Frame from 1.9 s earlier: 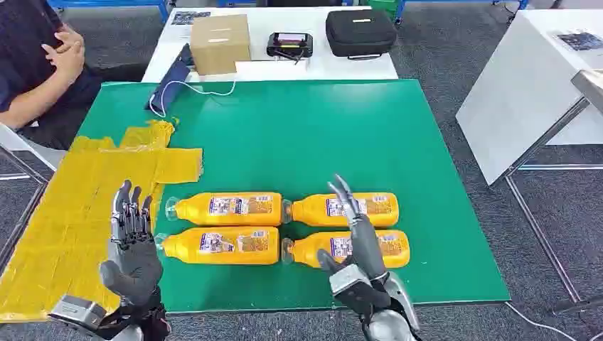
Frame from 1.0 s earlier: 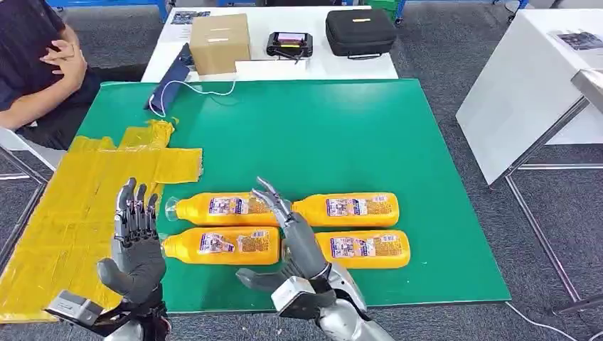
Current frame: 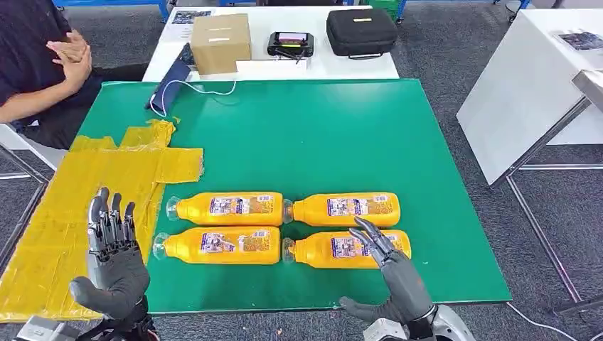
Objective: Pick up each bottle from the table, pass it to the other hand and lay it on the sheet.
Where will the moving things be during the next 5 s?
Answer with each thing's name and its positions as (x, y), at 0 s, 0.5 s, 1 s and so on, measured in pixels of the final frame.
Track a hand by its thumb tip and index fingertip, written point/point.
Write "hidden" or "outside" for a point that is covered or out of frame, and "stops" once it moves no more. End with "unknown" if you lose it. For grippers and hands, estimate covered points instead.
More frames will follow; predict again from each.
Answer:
orange detergent bottle: (349, 249) (349, 249) (349, 249) (349, 249) (349, 249) (349, 249) (349, 249) (353, 250) (361, 253) (369, 255) (375, 257)
left robot hand: (74, 283)/(103, 188) (74, 282)/(102, 186) (72, 279)/(102, 181) (67, 274)/(102, 175) (64, 271)/(101, 170) (64, 271)/(101, 170) (63, 275)/(101, 174) (59, 281)/(100, 179) (56, 286)/(98, 183) (53, 290)/(95, 187) (47, 294)/(90, 191)
right robot hand: (341, 300)/(350, 230) (355, 293)/(360, 226) (368, 282)/(371, 221) (379, 269)/(382, 217) (385, 262)/(388, 216) (383, 263)/(386, 219) (354, 272)/(349, 223) (341, 282)/(331, 229) (352, 288)/(344, 234) (363, 295)/(356, 239) (369, 294)/(364, 240)
human hand on the left: (55, 51)/(72, 33) (61, 50)/(85, 43) (62, 48)/(89, 46) (61, 46)/(88, 44) (60, 44)/(88, 44) (81, 53)/(108, 53) (104, 63)/(129, 68) (108, 71)/(130, 79) (104, 80)/(121, 86) (99, 89)/(113, 93) (102, 84)/(119, 88)
human hand on the right: (68, 34)/(48, 43) (73, 40)/(59, 51) (74, 40)/(64, 51) (73, 36)/(63, 48) (71, 32)/(62, 45) (91, 39)/(98, 52) (110, 56)/(127, 65) (113, 66)/(129, 73) (113, 69)/(127, 76) (113, 73)/(125, 80) (119, 75)/(132, 81)

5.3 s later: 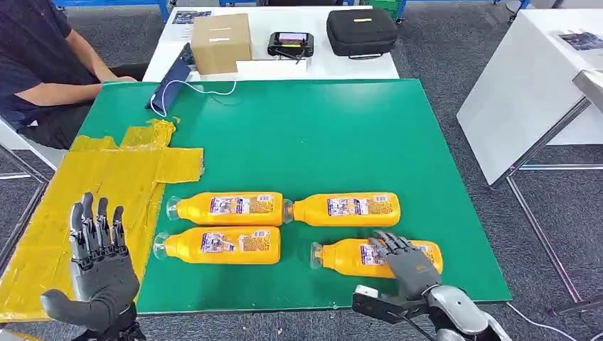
orange detergent bottle: (379, 258) (378, 259) (379, 261) (379, 260) (383, 277) (360, 209) (295, 172) (237, 200) (196, 235) (182, 256) (183, 268)
left robot hand: (44, 297)/(88, 193) (44, 297)/(87, 194) (40, 295)/(83, 191) (42, 289)/(86, 186) (67, 271)/(104, 188) (99, 251)/(115, 191) (149, 242)/(125, 187) (167, 246)/(128, 188) (174, 264)/(137, 187) (185, 287)/(152, 191) (202, 300)/(171, 215)
right robot hand: (372, 293)/(369, 240) (382, 292)/(382, 237) (390, 288)/(393, 239) (395, 285)/(401, 242) (405, 315)/(406, 267) (372, 257)/(384, 203) (317, 222)/(329, 167) (274, 243)/(274, 186) (245, 275)/(237, 215) (236, 295)/(223, 233) (236, 303)/(219, 242)
human hand on the left: (104, 82)/(122, 85) (99, 89)/(113, 93) (103, 85)/(121, 88) (107, 81)/(128, 84) (102, 88)/(116, 92) (103, 84)/(121, 87) (100, 89)/(115, 92) outside outside outside outside
human hand on the right: (122, 76)/(137, 81) (115, 75)/(128, 81) (119, 76)/(133, 81) (120, 78)/(134, 83) (116, 76)/(129, 81) (119, 75)/(132, 80) (115, 77)/(128, 82) (112, 79)/(124, 83) outside (108, 79)/(122, 82) outside

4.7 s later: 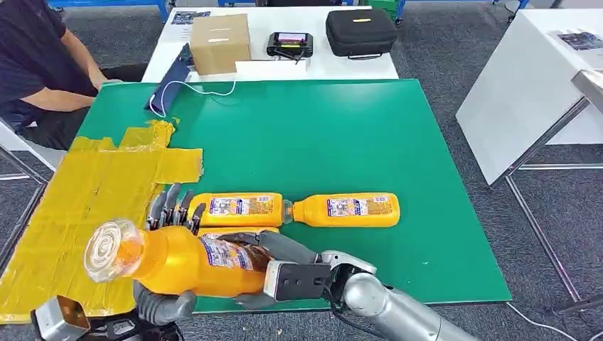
orange detergent bottle: (181, 262) (184, 271) (180, 254) (168, 234) (125, 206) (109, 186) (118, 189) (122, 184) (118, 166) (115, 148) (117, 129)
left robot hand: (190, 296)/(159, 194) (209, 302)/(179, 229) (205, 278)/(184, 215) (196, 252)/(182, 199) (162, 221)/(153, 172) (146, 198)/(146, 156) (144, 212)/(142, 167) (140, 212)/(139, 164) (132, 193)/(137, 141) (124, 173)/(135, 118) (123, 162)/(138, 106)
right robot hand: (236, 300)/(220, 237) (236, 305)/(219, 245) (256, 301)/(240, 232) (272, 298)/(257, 223) (270, 302)/(253, 227) (261, 306)/(239, 231) (254, 284)/(238, 211) (247, 269)/(238, 201) (240, 267)/(240, 206) (234, 265)/(242, 210) (228, 265)/(240, 215)
human hand on the left: outside outside outside outside outside outside outside outside outside (81, 122)/(85, 146) (94, 121)/(101, 140)

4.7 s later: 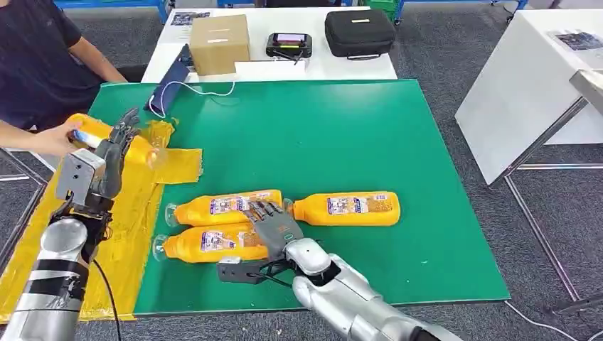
orange detergent bottle: (113, 140) (120, 121) (125, 105) (125, 104) (127, 105) (129, 105) (129, 102) stops
orange detergent bottle: (217, 244) (214, 245) (211, 247) (211, 251) (212, 251) (224, 248) (265, 230) (271, 223) (276, 217) (269, 195) (241, 149)
left robot hand: (121, 165)/(135, 109) (124, 160)/(139, 104) (127, 156)/(143, 100) (129, 159)/(144, 104) (126, 158)/(145, 104) (85, 156)/(120, 104) (10, 181)/(42, 131) (6, 188)/(41, 136) (2, 196)/(39, 140) (31, 209)/(58, 147) (108, 229)/(107, 156)
right robot hand: (231, 264)/(243, 212) (226, 266)/(237, 217) (222, 271)/(232, 223) (224, 281)/(229, 230) (223, 279)/(232, 229) (238, 275)/(246, 230) (289, 265)/(287, 221) (297, 262)/(295, 215) (304, 259)/(303, 208) (299, 243)/(300, 188) (275, 206)/(281, 146)
human hand on the left: (81, 122)/(85, 146) (103, 120)/(112, 136) (114, 104)/(127, 112) (86, 46)/(98, 51) (85, 51)/(101, 56) (87, 50)/(100, 57) (63, 37)/(79, 42) (59, 38)/(74, 38) (55, 38)/(69, 34) stops
human hand on the right: (121, 80)/(130, 85) outside outside (92, 55)/(101, 67) (86, 50)/(104, 64) (98, 59)/(119, 75) (95, 68)/(93, 91) (88, 53)/(78, 74) (82, 39)/(64, 57) (78, 30)/(55, 46) (79, 29)/(55, 44)

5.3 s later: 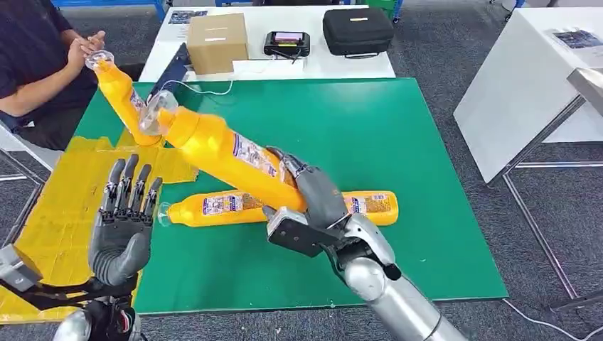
orange detergent bottle: (229, 155) (183, 195) (152, 224) (148, 234) (153, 238) (151, 244) (139, 250) (123, 246) (119, 221) (127, 209) (108, 224)
left robot hand: (139, 237)/(120, 160) (147, 241)/(121, 165) (153, 247)/(124, 171) (160, 254)/(131, 180) (168, 259)/(141, 192) (168, 265)/(139, 207) (160, 272)/(118, 215) (144, 275)/(106, 212) (138, 257)/(127, 193) (147, 237)/(151, 187) (132, 244)/(135, 200)
right robot hand: (265, 210)/(268, 148) (238, 243)/(227, 178) (220, 267)/(199, 202) (217, 274)/(195, 211) (220, 276)/(198, 214) (232, 276)/(213, 212) (255, 271)/(246, 201) (293, 257)/(296, 185) (332, 235)/(348, 164) (331, 226)/(347, 154) (316, 222)/(327, 151)
human hand on the left: (79, 40)/(98, 41) (49, 21)/(61, 19) (42, 12)/(52, 9) (58, 15)/(70, 13) (47, 10)/(56, 6) (38, 9)/(48, 5) (62, 22)/(73, 19) (64, 25)/(76, 22) (49, 21)/(60, 17) (59, 37)/(69, 35) (74, 64)/(81, 70)
human hand on the right: (102, 33)/(89, 45) (110, 28)/(107, 39) (107, 23)/(103, 35) (91, 17)/(79, 29) (98, 21)/(91, 30) (114, 31)/(111, 42) (109, 34)/(102, 43) (107, 35)/(100, 44) (108, 35)/(104, 47) (104, 38)/(103, 50) (96, 45)/(101, 56)

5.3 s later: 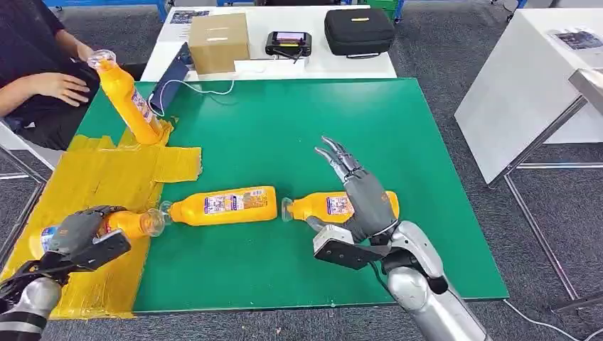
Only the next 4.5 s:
orange detergent bottle: (96, 234) (140, 257) (140, 257) (80, 192) (20, 126) (54, 105) (94, 98) (101, 97) stops
left robot hand: (122, 249)/(124, 208) (138, 268)/(131, 208) (85, 257)/(106, 190) (46, 247)/(66, 179) (8, 237)/(25, 167) (32, 214)/(64, 140) (61, 191)/(106, 115) (71, 177)/(120, 103) (76, 166)/(126, 95) (75, 158)/(128, 89)
right robot hand: (307, 219)/(316, 149) (305, 218)/(311, 148) (307, 219)/(311, 152) (285, 199)/(287, 138) (263, 178)/(264, 125) (297, 180)/(297, 132) (332, 187)/(333, 140) (341, 202)/(339, 153) (343, 223)/(333, 176) (350, 234)/(334, 188)
human hand on the left: (83, 81)/(89, 90) (89, 104)/(83, 116) (38, 140)/(45, 151) (29, 135)/(44, 143) (21, 129)/(42, 136) (60, 121)/(76, 130) (93, 115)/(104, 127) (93, 111)/(104, 130) (87, 104)/(98, 125) (83, 99)/(95, 111)
human hand on the right: (90, 49)/(100, 60) (139, 61)/(148, 71) (141, 61)/(149, 70) (141, 61)/(149, 69) (141, 60)/(149, 68) (145, 59)/(148, 68) stops

